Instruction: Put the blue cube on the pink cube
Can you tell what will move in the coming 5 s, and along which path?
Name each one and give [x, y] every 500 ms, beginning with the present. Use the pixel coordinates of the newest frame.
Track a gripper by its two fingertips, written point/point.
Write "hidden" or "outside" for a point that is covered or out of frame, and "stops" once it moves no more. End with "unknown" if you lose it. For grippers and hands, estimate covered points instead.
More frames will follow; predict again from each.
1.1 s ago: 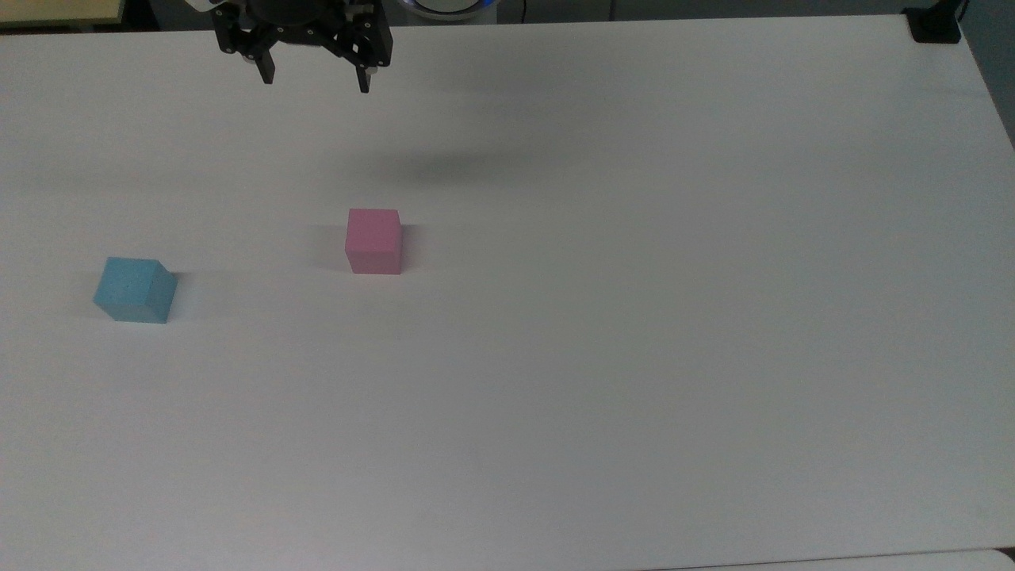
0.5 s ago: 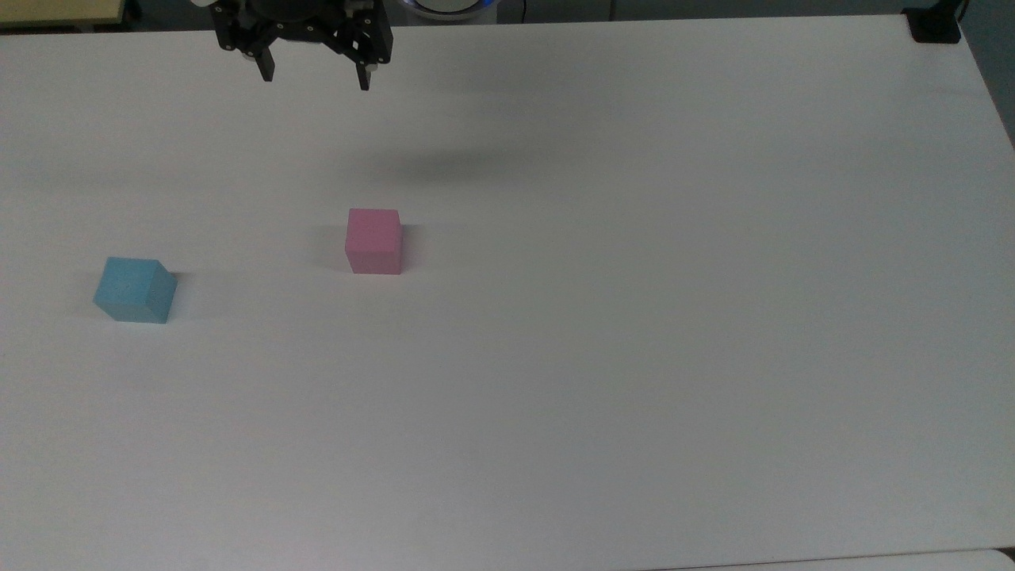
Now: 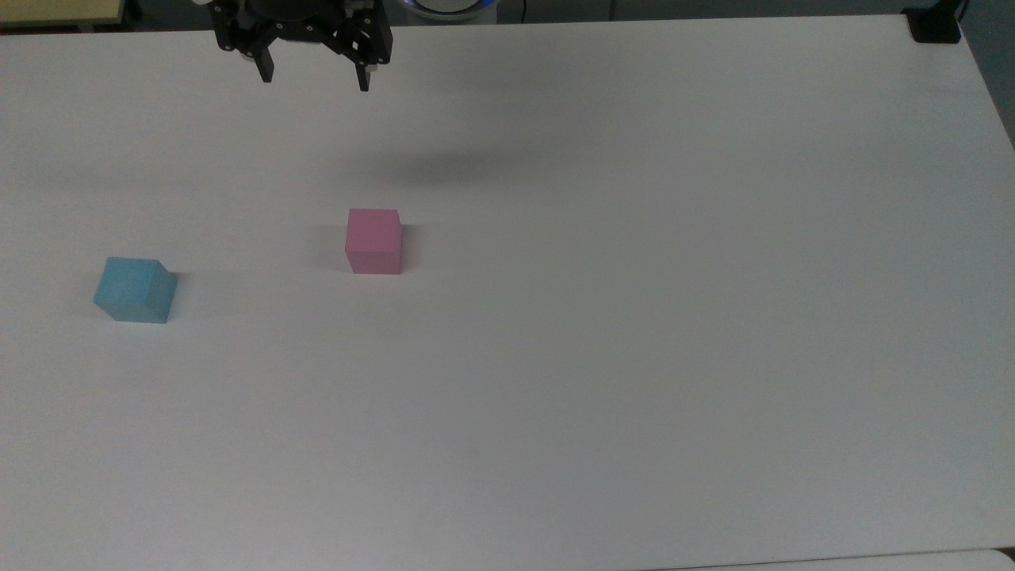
blue cube: [135, 290] [135, 290] [135, 290] [135, 290] [135, 290] [133, 299] [136, 306] [136, 307] [136, 311] [147, 311] [253, 265]
gripper: [272, 76]/[360, 85] [221, 122]/[309, 137] [105, 200]/[186, 224] [97, 228]/[174, 250] [81, 228]/[154, 251] [88, 252]/[160, 274] [99, 264]/[172, 286] [115, 270]/[184, 292] [111, 291]/[175, 317] [115, 302]/[158, 320] [219, 259]/[271, 267]

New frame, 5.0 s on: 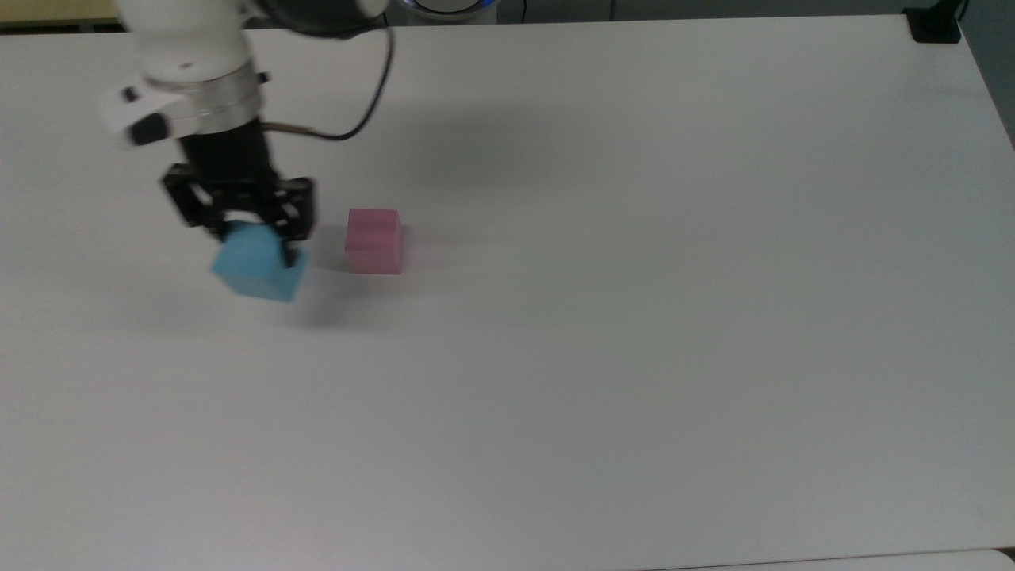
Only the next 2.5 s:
blue cube: [260, 262] [368, 248] [367, 232] [369, 226] stops
gripper: [233, 256]/[285, 264] [348, 245]/[398, 245] [345, 226]/[393, 225] [328, 218]/[400, 218] [332, 144]/[407, 139] [348, 72]/[430, 76]

